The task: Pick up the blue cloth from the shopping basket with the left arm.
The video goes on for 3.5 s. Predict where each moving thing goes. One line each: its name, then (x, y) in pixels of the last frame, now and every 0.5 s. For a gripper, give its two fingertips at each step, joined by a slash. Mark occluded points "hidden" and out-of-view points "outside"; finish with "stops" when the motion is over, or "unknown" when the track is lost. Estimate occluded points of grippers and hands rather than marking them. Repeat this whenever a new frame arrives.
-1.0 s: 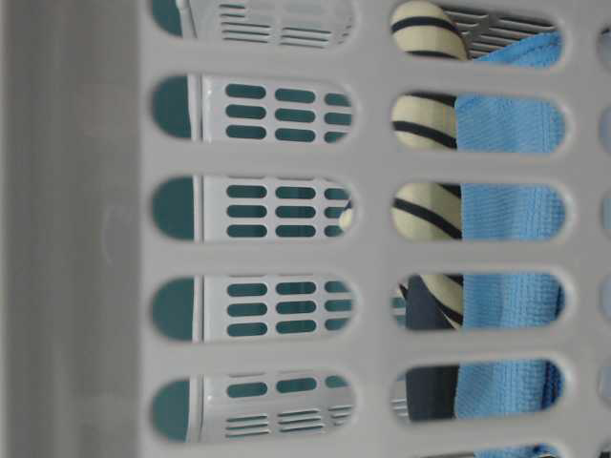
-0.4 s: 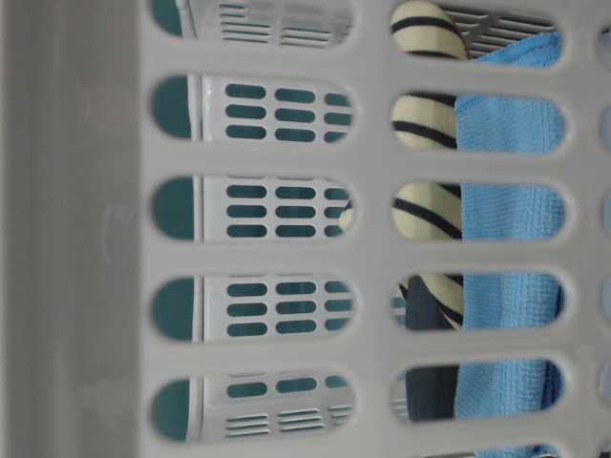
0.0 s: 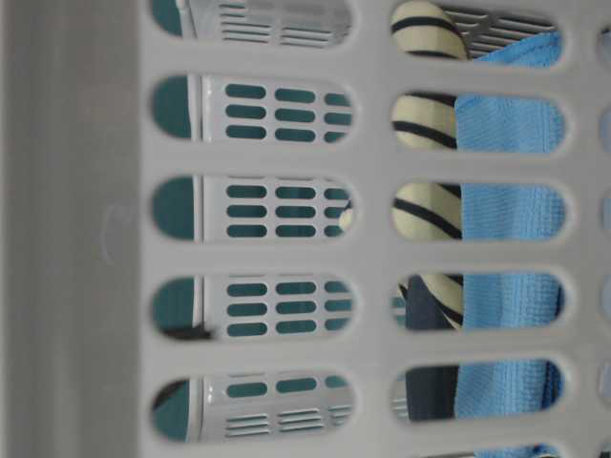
blue cloth: (527, 248) (527, 248) (533, 251) (373, 231) (210, 211) (144, 203) stops
robot gripper: (216, 333)/(220, 354) (379, 223)/(380, 254) (571, 257)/(579, 270) outside outside outside outside outside

